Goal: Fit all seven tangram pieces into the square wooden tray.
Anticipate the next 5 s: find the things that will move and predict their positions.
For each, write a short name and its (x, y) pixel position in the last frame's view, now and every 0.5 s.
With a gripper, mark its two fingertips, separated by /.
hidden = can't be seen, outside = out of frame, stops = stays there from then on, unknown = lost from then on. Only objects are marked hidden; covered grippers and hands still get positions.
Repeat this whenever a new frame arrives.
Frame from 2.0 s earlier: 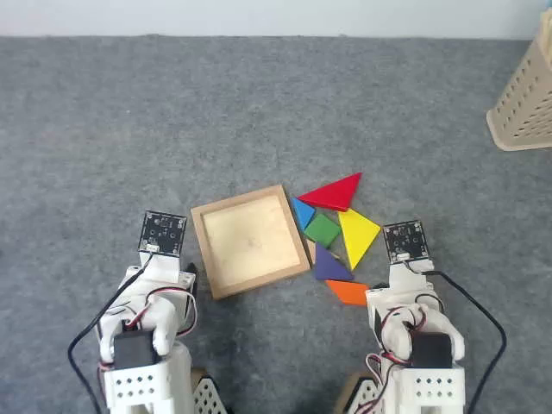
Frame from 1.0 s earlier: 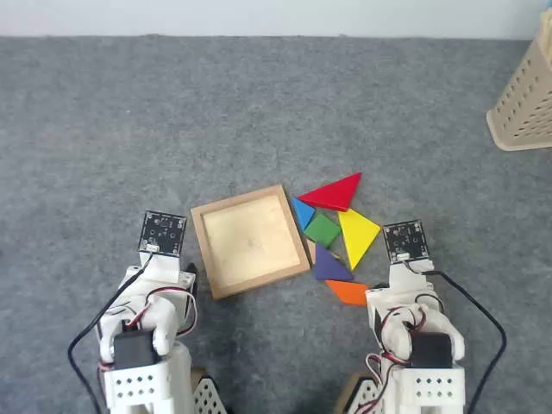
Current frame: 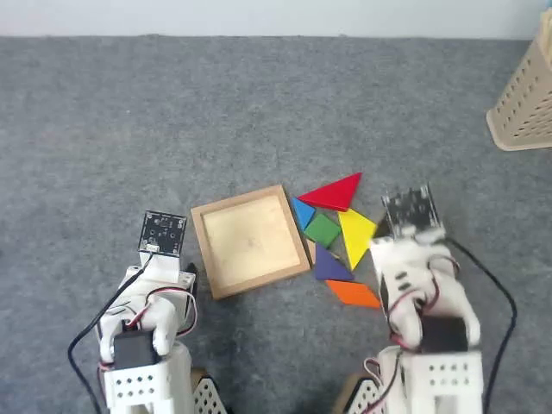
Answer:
large red triangle: (335, 193) hidden hidden hidden (335, 193) (333, 193) (321, 189) (320, 188) (319, 188) (319, 188) (327, 200)
small blue triangle: (303, 212) (303, 212) (303, 212) (303, 212) (303, 212) (303, 212) (299, 214) (299, 214) (298, 215) (298, 215) (300, 223)
right gripper: (381, 223)/(392, 221) (353, 205)/(365, 205) (324, 187)/(338, 190) (323, 198)/(347, 201) (324, 198)/(352, 203) (323, 196)/(353, 201) (324, 193)/(348, 199) (331, 187)/(355, 191) (338, 181)/(361, 184) (314, 179)/(346, 182) (317, 188)/(351, 191)

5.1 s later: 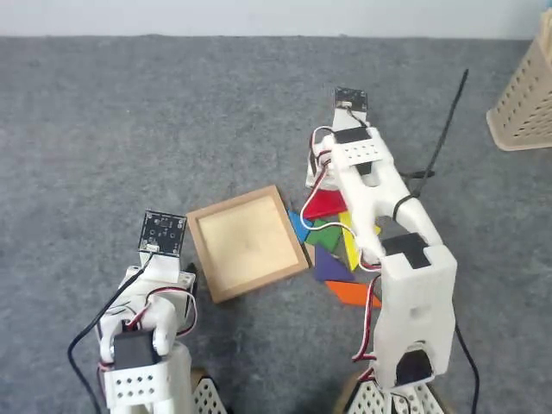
large red triangle: (329, 203) (340, 221) (337, 227) (333, 228) (331, 225) (328, 217) (346, 195) (354, 190) (356, 199) (358, 206) (361, 210)
large yellow triangle: (357, 235) (369, 247) (371, 248) (371, 248) (370, 248) (368, 249) (369, 247) (370, 247) (372, 250) (374, 253) (375, 258)
green square: (323, 235) (338, 251) (342, 253) (342, 253) (340, 252) (336, 249) stops
right gripper: (319, 190)/(353, 193) (339, 202)/(368, 203) (341, 210)/(369, 208) (336, 217)/(365, 213) (330, 219)/(361, 214) (324, 210)/(356, 205) (343, 185)/(374, 183) (348, 181)/(380, 179) (344, 190)/(378, 187) (343, 199)/(378, 195) (350, 206)/(384, 201)

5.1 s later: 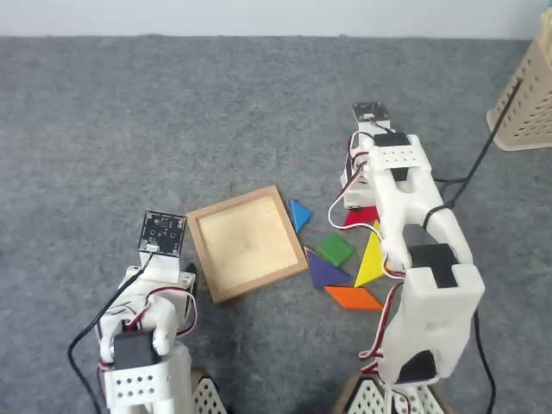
large red triangle: (362, 210) (362, 211) (361, 212) (361, 212) (361, 212) (364, 213) (368, 213) (378, 210) stops
right gripper: (352, 208)/(386, 203) (351, 207)/(384, 202) (350, 207)/(383, 202) (351, 208)/(383, 204) (350, 206)/(383, 212) (349, 207)/(383, 215) (350, 209)/(385, 214) (361, 209)/(391, 206) (364, 206)/(392, 196) stops

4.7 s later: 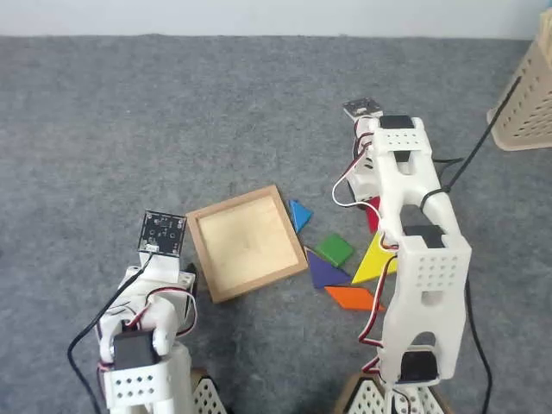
square wooden tray: (248, 243) (248, 243) (248, 243) (248, 243) (248, 243) (248, 243) (247, 244) (246, 244) (258, 238) (274, 231) (281, 226)
large red triangle: (379, 207) (379, 211) (336, 217) (266, 241) (268, 246) (267, 242) (251, 247) (236, 252) (245, 246) (259, 238) (265, 233)
small tan triangle: (315, 260) (315, 260) (315, 260) hidden hidden hidden hidden hidden hidden hidden (343, 251)
right gripper: (367, 206)/(392, 195) (365, 210)/(391, 199) (323, 218)/(348, 205) (253, 246)/(275, 229) (252, 250)/(279, 231) (283, 235)/(304, 223) (280, 239)/(299, 227) (277, 242)/(293, 231) (288, 237)/(303, 228) (301, 230)/(316, 223) (303, 227)/(318, 221)

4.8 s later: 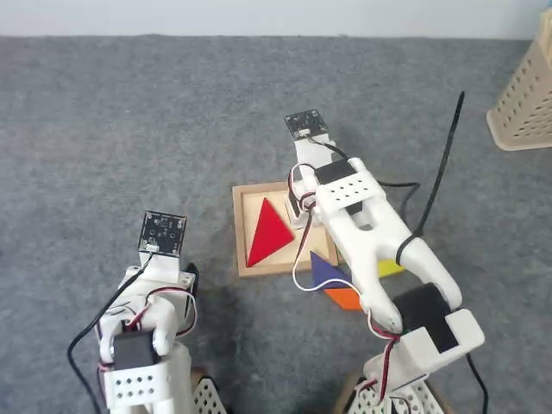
square wooden tray: (284, 227) (276, 226) (267, 224) (268, 225) (269, 226) (276, 231) stops
large red triangle: (268, 234) (259, 233) (250, 232) (251, 232) (252, 232) (258, 236) (256, 234) (253, 231) stops
right gripper: (309, 226)/(324, 220) (294, 229)/(310, 223) (279, 233)/(295, 226) (292, 244)/(306, 237) (297, 251)/(310, 245) (301, 257)/(315, 251) (298, 250)/(311, 244) (293, 241)/(306, 235) (307, 234)/(320, 228) (363, 280)/(376, 274) (374, 292)/(387, 285)

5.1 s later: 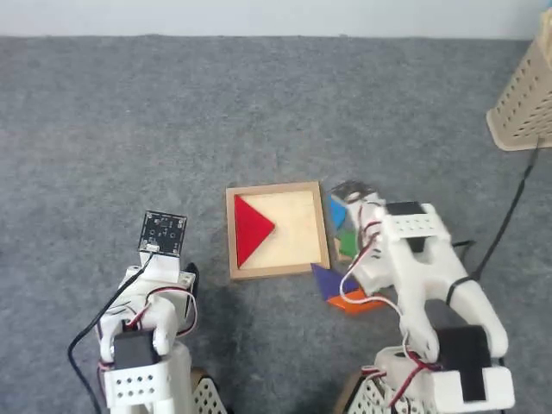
large yellow triangle: hidden hidden (386, 241) (386, 235) (386, 228) (386, 228) (386, 228) (386, 232) (387, 236) (391, 237) (394, 238)
right gripper: (374, 292)/(387, 285) (384, 263)/(397, 261) (381, 245)/(398, 245) (370, 238)/(394, 239) (373, 223)/(404, 224) (372, 223)/(407, 224) (373, 227)/(407, 228) (371, 228)/(406, 231) (370, 228)/(406, 233) (381, 220)/(414, 224) (376, 235)/(410, 238)

